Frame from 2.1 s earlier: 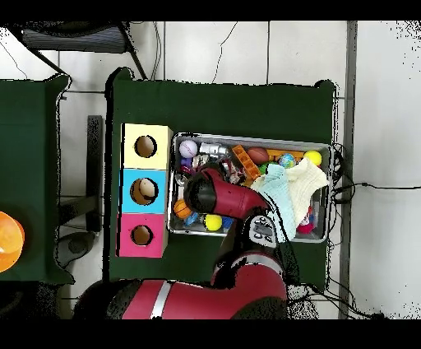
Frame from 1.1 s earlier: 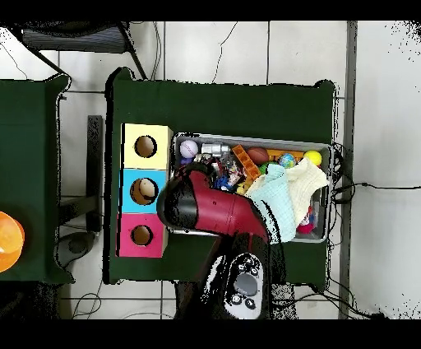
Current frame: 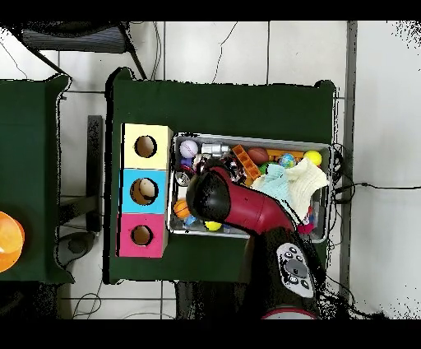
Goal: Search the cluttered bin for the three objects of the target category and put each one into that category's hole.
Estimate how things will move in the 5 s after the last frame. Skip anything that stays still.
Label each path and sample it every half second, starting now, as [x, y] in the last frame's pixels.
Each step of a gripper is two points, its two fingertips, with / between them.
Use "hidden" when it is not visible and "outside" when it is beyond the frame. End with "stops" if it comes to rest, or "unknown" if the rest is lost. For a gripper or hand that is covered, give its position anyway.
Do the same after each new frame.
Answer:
gripper: [214, 158]/[227, 156] [209, 150]/[222, 148] [206, 150]/[219, 149] [202, 152]/[214, 150] [216, 140]/[229, 138] [222, 133]/[235, 131] [225, 148]/[237, 146] [221, 172]/[233, 170] [223, 181]/[234, 179] [225, 177]/[236, 175] [226, 174]/[238, 173]

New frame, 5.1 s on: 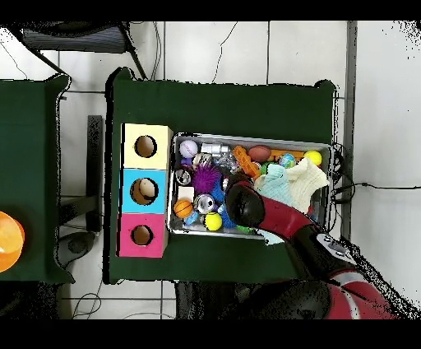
purple spiky ball: [206, 178] [206, 178] [203, 180] [200, 181] [200, 181] [198, 182] [197, 183] [197, 182] hidden hidden hidden
gripper: [227, 173]/[238, 172] [226, 173]/[238, 172] [212, 167]/[223, 165] [208, 164]/[219, 162] [208, 165]/[219, 164] [204, 171]/[215, 169] [202, 169]/[214, 167] [199, 165]/[212, 164] [196, 160]/[209, 158] [189, 156]/[202, 154] [195, 153]/[208, 150]

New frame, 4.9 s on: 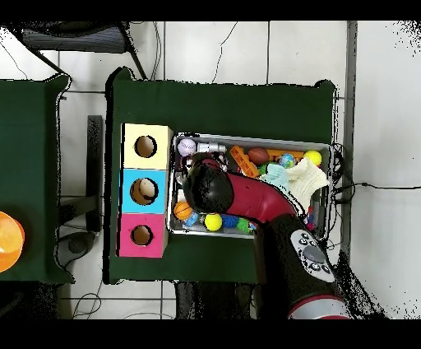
purple spiky ball: hidden hidden hidden hidden hidden hidden [197, 180] [197, 180] [197, 180] [196, 185] [195, 196]
gripper: [194, 153]/[208, 151] [197, 150]/[210, 148] [194, 141]/[208, 140] [186, 137]/[199, 137] [180, 145]/[192, 144] [188, 141]/[200, 141] [199, 139]/[212, 139] [213, 145]/[225, 145] [214, 152]/[227, 152] [213, 159]/[225, 158] [208, 176]/[220, 175]

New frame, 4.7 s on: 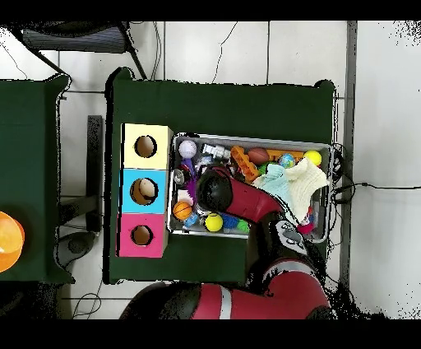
purple spiky ball: [196, 188] [194, 202] [197, 202] [200, 196] [200, 193] hidden [201, 186] [201, 186] [201, 185] [202, 183] [204, 179]
gripper: [212, 164]/[224, 164] [208, 181]/[220, 180] [212, 186]/[224, 185] [226, 170]/[238, 170] [214, 170]/[226, 169] [198, 175]/[211, 174] [196, 172]/[209, 171] [195, 173]/[207, 171] [196, 175]/[207, 174] [199, 177]/[210, 176] [200, 170]/[211, 168]

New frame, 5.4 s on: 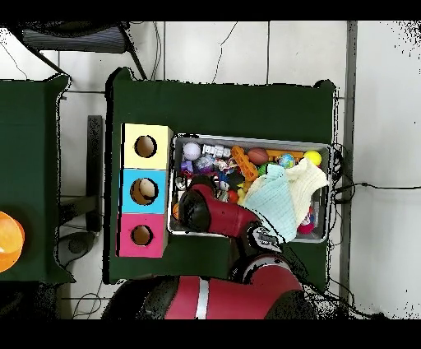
gripper: [200, 169]/[211, 167] [199, 167]/[211, 165] [187, 163]/[198, 161] [183, 165]/[194, 163] [184, 167]/[195, 165] [188, 170]/[199, 169] [191, 166]/[202, 164] [189, 164]/[201, 162] [188, 167]/[200, 164] [192, 162]/[204, 160] [202, 159]/[214, 157]

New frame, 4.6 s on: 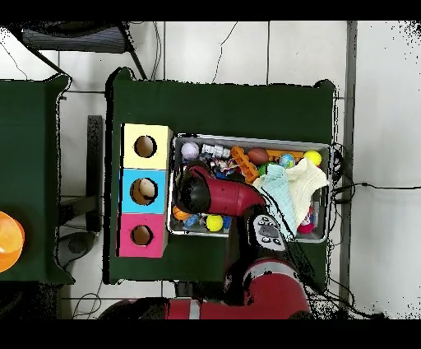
gripper: [194, 160]/[206, 158] [202, 160]/[214, 158] [202, 162]/[214, 159] [201, 163]/[212, 160] [201, 162]/[213, 159] [202, 161]/[213, 159] [203, 161]/[213, 159] [206, 160]/[211, 159] [206, 160]/[211, 159] [208, 161]/[209, 161] [207, 167]/[207, 167]

